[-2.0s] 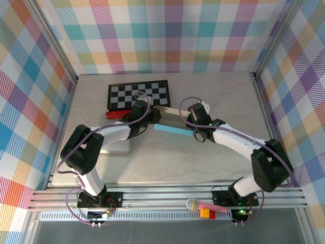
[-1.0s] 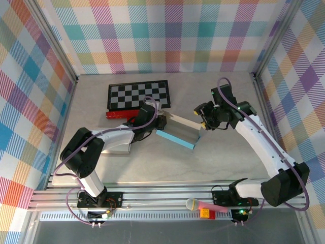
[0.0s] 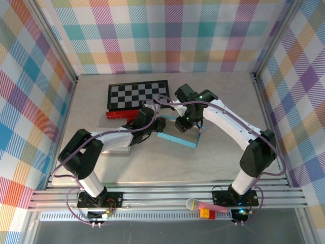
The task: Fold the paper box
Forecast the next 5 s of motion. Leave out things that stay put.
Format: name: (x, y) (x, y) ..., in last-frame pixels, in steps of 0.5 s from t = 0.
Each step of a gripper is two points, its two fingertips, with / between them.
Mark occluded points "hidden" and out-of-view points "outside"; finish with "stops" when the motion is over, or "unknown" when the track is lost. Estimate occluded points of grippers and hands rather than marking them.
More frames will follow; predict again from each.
blue paper box: (180, 131) (178, 134) (177, 138) (176, 138) (178, 140) (185, 140) (184, 139) (183, 138) (183, 138) (181, 139) (180, 140)
robot's left gripper: (163, 121)/(165, 121) (162, 123)/(164, 123) (162, 123)/(164, 123) (161, 125)/(163, 125) (153, 131)/(158, 131) (141, 119)/(148, 115) (162, 116)/(169, 115) (167, 129)/(173, 129) (167, 132)/(172, 132) (163, 135)/(166, 135) (161, 137)/(165, 137)
robot's right gripper: (180, 129)/(187, 123) (178, 126)/(185, 117) (171, 133)/(179, 125) (173, 132)/(176, 128) (172, 139)/(175, 136) (176, 151)/(180, 145) (179, 141)/(189, 136) (196, 144)/(205, 150) (195, 144)/(200, 148) (192, 133)/(197, 137) (195, 138)/(201, 142)

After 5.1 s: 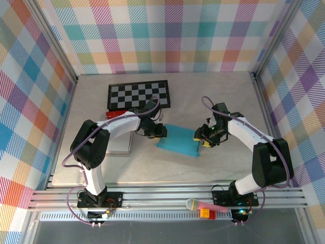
blue paper box: (179, 140) (179, 140) (179, 141) (179, 141) (180, 139) (179, 137) (178, 134) (178, 132) (179, 135) stops
robot's left gripper: (160, 137)/(165, 137) (158, 137)/(164, 136) (158, 140)/(163, 140) (161, 140)/(163, 140) (161, 140)/(162, 140) (160, 139)/(160, 139) (158, 138)/(160, 137) (160, 129)/(164, 132) (163, 140)/(166, 148) (164, 138)/(167, 147) (169, 137)/(171, 142)
robot's right gripper: (195, 139)/(202, 144) (194, 144)/(202, 149) (194, 146)/(200, 150) (192, 145)/(199, 149) (193, 135)/(201, 141) (191, 134)/(200, 141) (188, 134)/(192, 139) (187, 128)/(190, 133) (189, 132)/(191, 137) (189, 133)/(191, 138) (191, 132)/(194, 143)

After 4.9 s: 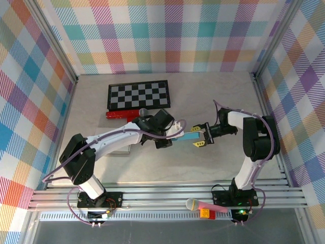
robot's left gripper: (168, 137)/(169, 143) (171, 138)/(172, 142) (168, 138)/(169, 142) (167, 138)/(169, 142) (167, 138)/(169, 142) (167, 138)/(169, 142) (167, 138)/(169, 142) (167, 137)/(169, 142) (167, 133)/(171, 139) (162, 126)/(167, 131) (151, 130)/(156, 134)
robot's right gripper: (190, 133)/(193, 143) (198, 125)/(201, 138) (203, 120)/(207, 122) (196, 123)/(202, 123) (195, 126)/(199, 126) (197, 128)/(199, 128) stops

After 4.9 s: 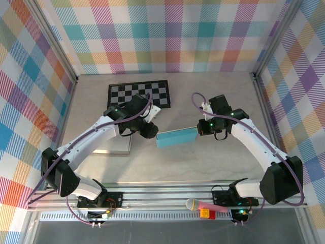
robot's left gripper: (150, 129)/(155, 132) (152, 132)/(156, 135) (153, 132)/(156, 134) (154, 134)/(155, 134) (155, 133)/(155, 133) (156, 131)/(156, 131) stops

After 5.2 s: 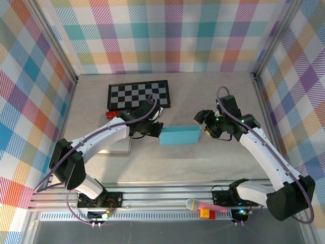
robot's left gripper: (159, 132)/(159, 132) (159, 132)/(159, 132) (160, 132)/(160, 132) (151, 130)/(158, 130) (156, 130)/(161, 127) (157, 132)/(161, 130) (158, 133)/(161, 131) (158, 133)/(161, 131) (158, 133)/(161, 131) (158, 133)/(161, 131) (161, 134)/(163, 133)
robot's right gripper: (196, 120)/(204, 129) (198, 123)/(200, 133) (198, 125)/(199, 132) (198, 126)/(199, 132) (198, 126)/(199, 132) (198, 126)/(199, 132) (199, 127)/(201, 135) (200, 127)/(203, 135) (202, 128)/(204, 136) stops

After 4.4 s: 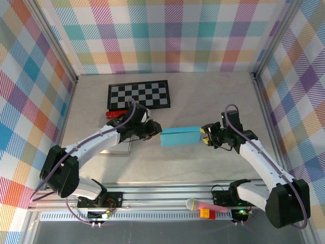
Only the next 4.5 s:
blue paper box: (181, 136) (182, 139) (183, 141) (182, 152) stops
robot's left gripper: (158, 133)/(161, 131) (160, 133)/(162, 132) (161, 137)/(163, 137) (157, 158)/(160, 158) (142, 134)/(157, 130) (96, 122)/(116, 116) (86, 136)/(104, 130) (94, 124)/(111, 121) (95, 121)/(112, 117) (100, 120)/(117, 117)
robot's right gripper: (202, 131)/(204, 138) (202, 131)/(204, 137) (203, 123)/(208, 136) (200, 145)/(205, 157) (202, 133)/(214, 145) (218, 123)/(236, 126) (211, 123)/(227, 123) (216, 121)/(232, 121) (216, 117)/(232, 118) (215, 117)/(231, 117)

